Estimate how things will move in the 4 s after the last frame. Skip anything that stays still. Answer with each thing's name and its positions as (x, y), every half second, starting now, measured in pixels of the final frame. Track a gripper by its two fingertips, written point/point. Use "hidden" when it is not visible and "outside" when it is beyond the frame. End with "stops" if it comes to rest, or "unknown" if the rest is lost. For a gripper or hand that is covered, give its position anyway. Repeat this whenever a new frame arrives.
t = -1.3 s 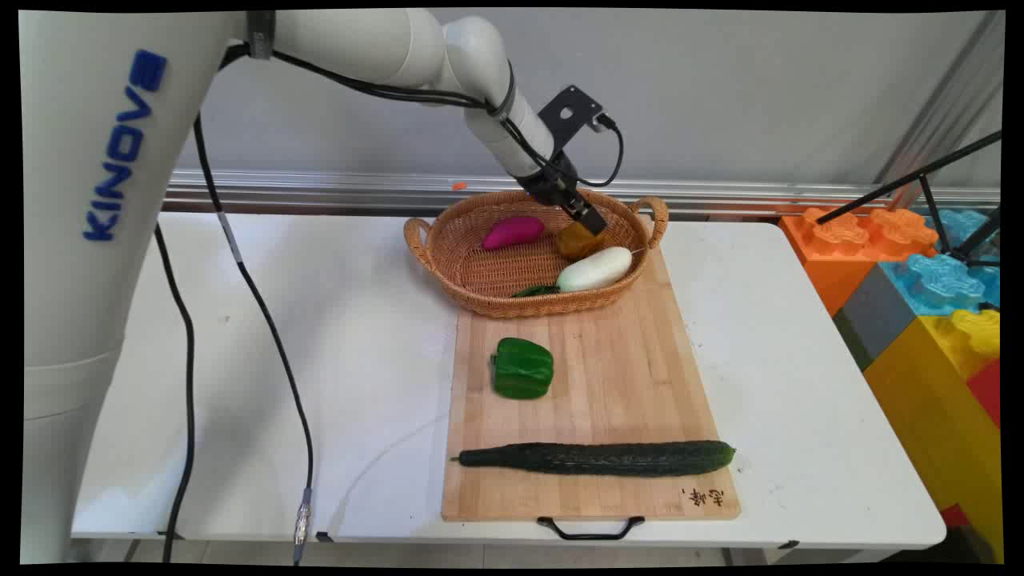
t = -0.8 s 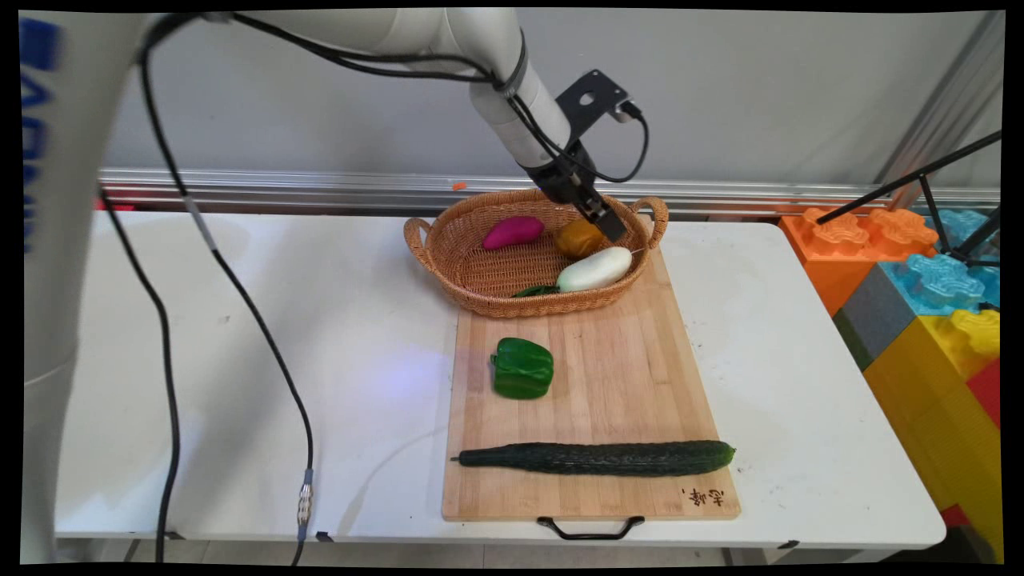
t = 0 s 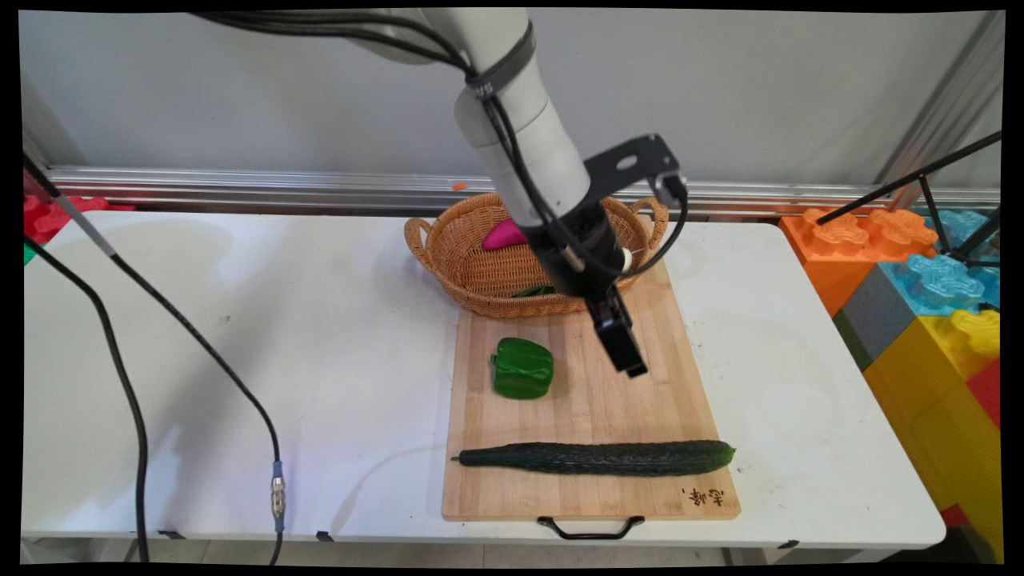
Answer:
long dark green cucumber: (597, 458) (597, 458) (597, 458) (597, 458) (599, 451) (615, 364) (602, 255) (585, 227) (571, 229)
black robot gripper: (638, 374)/(627, 352) (623, 430)/(611, 411) (611, 445)/(602, 425) (599, 458)/(594, 435) (591, 462)/(589, 439) (613, 374)/(607, 354) (603, 265)/(597, 247) (584, 237)/(578, 220) (566, 238)/(562, 222)

